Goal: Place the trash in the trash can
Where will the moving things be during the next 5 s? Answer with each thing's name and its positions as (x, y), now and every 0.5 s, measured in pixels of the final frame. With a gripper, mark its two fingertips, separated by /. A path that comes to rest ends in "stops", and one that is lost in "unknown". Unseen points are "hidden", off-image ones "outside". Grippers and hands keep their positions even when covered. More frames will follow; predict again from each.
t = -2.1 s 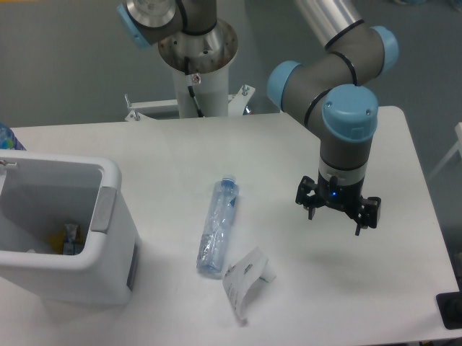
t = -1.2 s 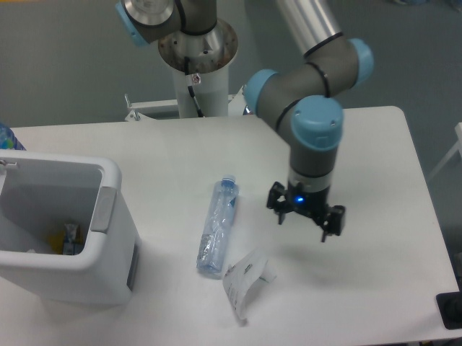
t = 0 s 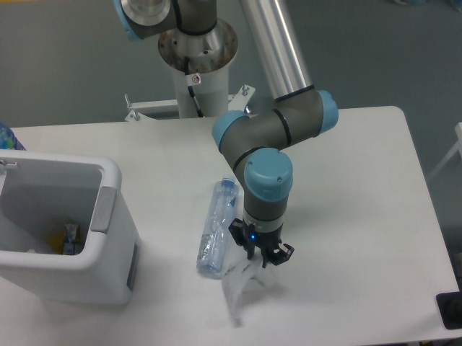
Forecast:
crumpled white paper wrapper: (246, 285) (263, 296) (263, 298) (224, 275) (121, 226) (69, 217) (76, 235) stops
gripper: (260, 261)/(260, 261) (263, 262)/(263, 262) (271, 270)/(271, 270) (234, 246)/(234, 246) (126, 195)/(126, 195) (70, 181)/(45, 164) (117, 185)/(71, 162) (246, 233)/(195, 221) (251, 273)/(206, 261) (232, 271)/(192, 259) (227, 260)/(189, 247)

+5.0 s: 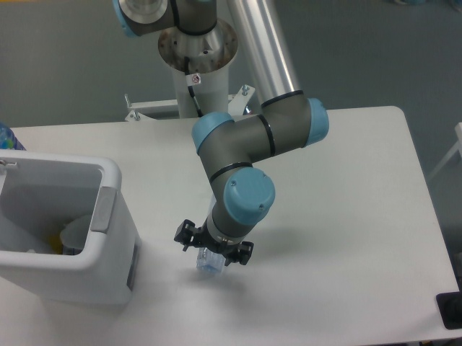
clear plastic bottle: (218, 227) (218, 227) (218, 227) (217, 231) (220, 240) (226, 253) (188, 247) (93, 217) (26, 199) (25, 216) (57, 235)
gripper: (227, 260)/(189, 247) (231, 259)/(194, 246) (226, 261)/(195, 250) (215, 259)/(204, 256) (217, 269)/(211, 267) (230, 277)/(223, 275) (213, 256)/(203, 251) (76, 218)/(66, 211) outside (3, 220)/outside (95, 235)/(39, 189)

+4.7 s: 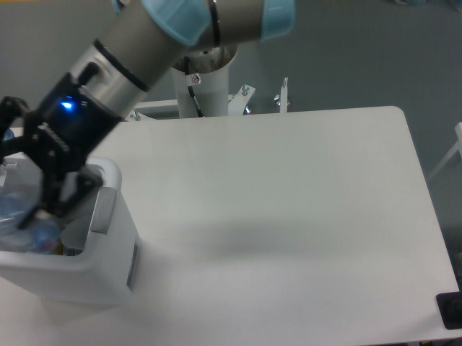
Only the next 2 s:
clear plastic bottle: (25, 226) (73, 240) stops
gripper: (28, 227)/outside (136, 239)/(79, 197) (273, 255)/(219, 230) (328, 261)/(276, 243) (359, 253)/(308, 245)

